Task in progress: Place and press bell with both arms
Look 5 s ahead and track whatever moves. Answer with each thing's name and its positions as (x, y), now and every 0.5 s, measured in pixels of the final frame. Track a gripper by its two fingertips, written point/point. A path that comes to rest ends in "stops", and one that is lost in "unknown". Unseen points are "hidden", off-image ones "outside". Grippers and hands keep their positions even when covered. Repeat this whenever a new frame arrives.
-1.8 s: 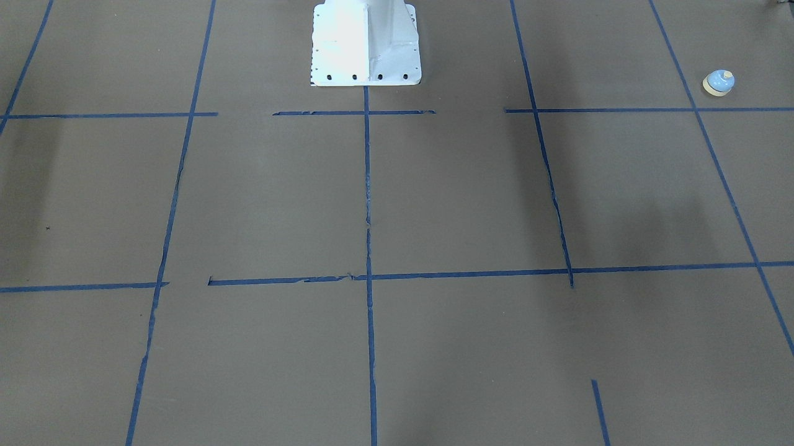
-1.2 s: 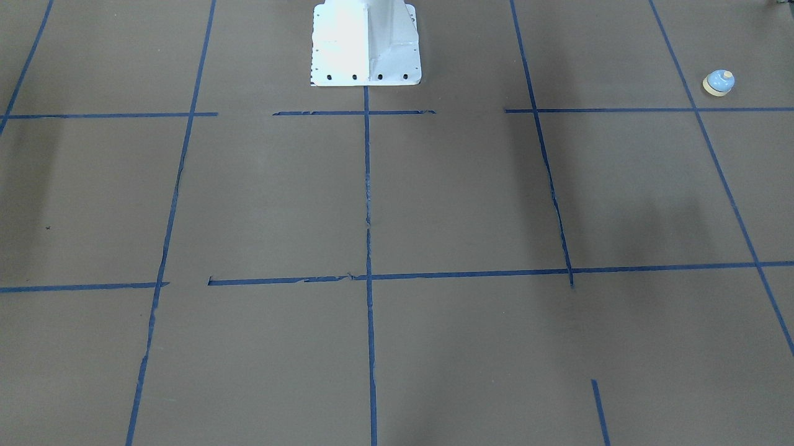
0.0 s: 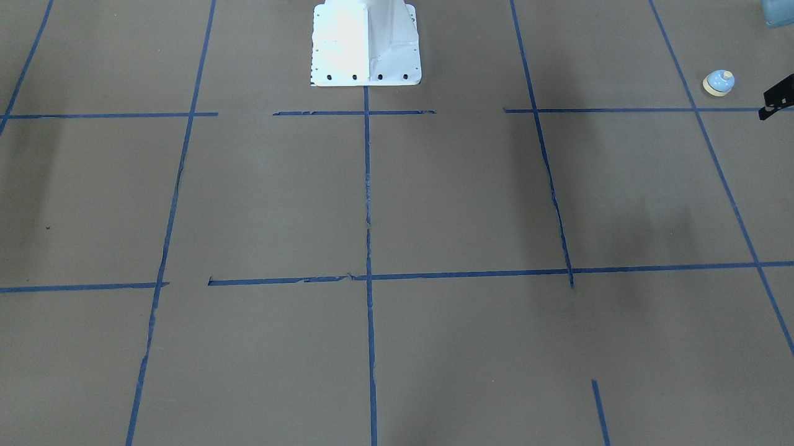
robot's left gripper: outside/(762, 116) (787, 100)/(745, 98) (766, 89)/(726, 86) (755, 87)/(717, 82) (755, 84)/(718, 79) (750, 82)/(713, 76) (743, 84)/(707, 77) (738, 89)/(703, 81) (738, 88)/(702, 80) (737, 87)/(703, 79) (730, 86)/(704, 80)

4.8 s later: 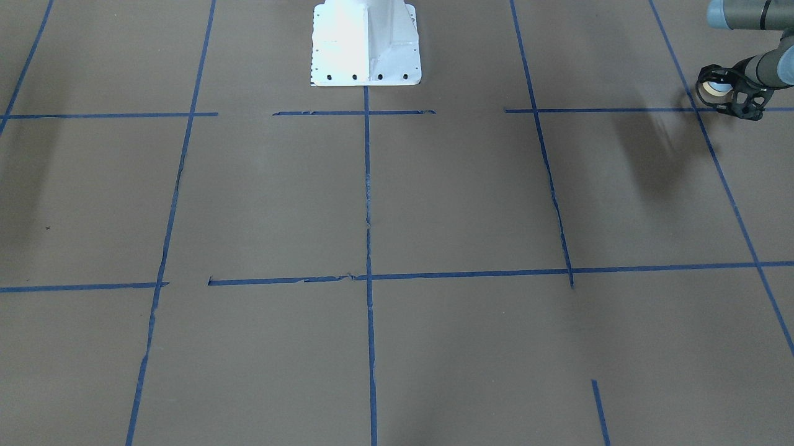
small light-blue bell: (716, 87) (713, 92) (711, 97) (651, 128) (590, 160) (530, 192) (463, 213) (412, 229) (392, 236) (372, 243) (367, 247)
robot's left gripper: (731, 86)/(705, 80) (721, 88)/(696, 81) (721, 102)/(694, 94) (703, 142)/(674, 135) (660, 182)/(629, 177) (547, 194)/(515, 193) (453, 218)/(421, 221) (392, 230)/(360, 234) (382, 236)/(350, 240) stops

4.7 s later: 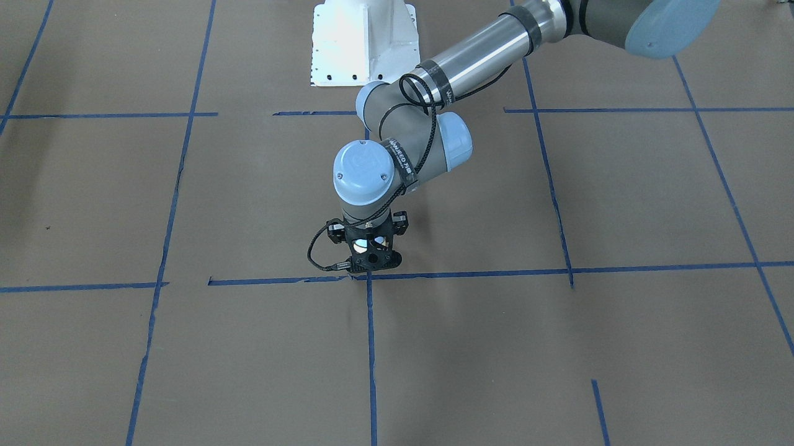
robot's left gripper: (385, 238)/(354, 242) (386, 239)/(355, 243) (391, 238)/(348, 244) (402, 251)/(356, 256) (519, 261)/(470, 259) (673, 244)/(623, 239) outside/(755, 204) outside outside outside outside
robot's right gripper: outside outside outside outside outside (24, 194)/outside (177, 194)/(127, 199) (293, 172)/(243, 180) (359, 206)/(327, 209) (372, 240)/(372, 240) (372, 244)/(372, 244)

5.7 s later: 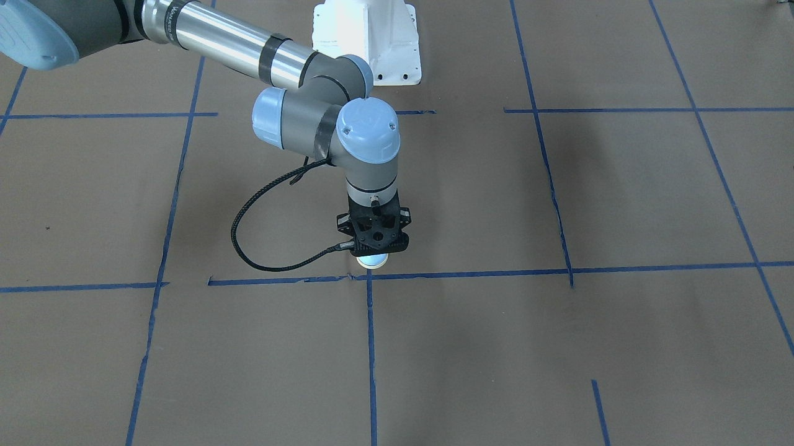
robot's left gripper: outside outside outside outside outside outside/(793, 156) outside/(793, 154) outside/(793, 154) outside/(781, 158) (738, 190)/(688, 184) outside/(749, 170)
robot's right gripper: (375, 246)/(375, 246) (372, 248)/(372, 248) (382, 247)/(382, 247) (387, 251)/(374, 253) (339, 283)/(290, 289) (198, 316)/(141, 332) (121, 306)/(62, 327) (10, 285)/outside outside outside outside

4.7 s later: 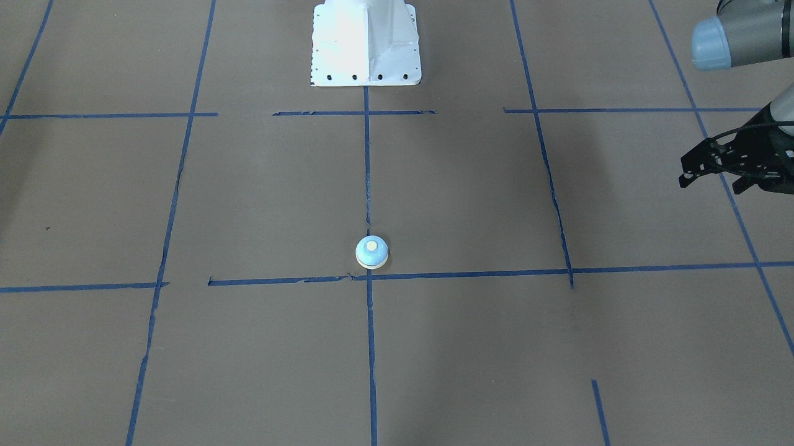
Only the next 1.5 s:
robot's left gripper: (735, 190)/(685, 184) outside/(792, 158) outside outside

